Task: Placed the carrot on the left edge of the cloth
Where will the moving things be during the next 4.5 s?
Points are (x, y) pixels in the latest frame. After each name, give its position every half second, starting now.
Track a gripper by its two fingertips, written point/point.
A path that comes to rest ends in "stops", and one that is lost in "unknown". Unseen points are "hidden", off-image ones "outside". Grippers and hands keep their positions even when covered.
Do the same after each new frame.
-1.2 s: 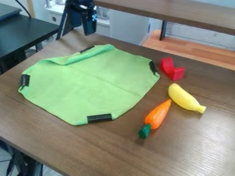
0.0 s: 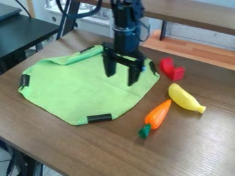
orange toy carrot: (156, 118) (156, 118) (156, 118) (156, 118) (158, 120) (143, 99) (105, 80) (68, 65) (51, 68) (48, 77)
black robot gripper: (109, 76)/(130, 86) (126, 90)/(149, 99) (142, 104)/(168, 113) (148, 111)/(175, 121) (149, 120)/(167, 129) (137, 99)/(154, 107) (100, 82)/(116, 86) (61, 69)/(77, 70) (43, 72)/(60, 72) (41, 82)/(57, 81)

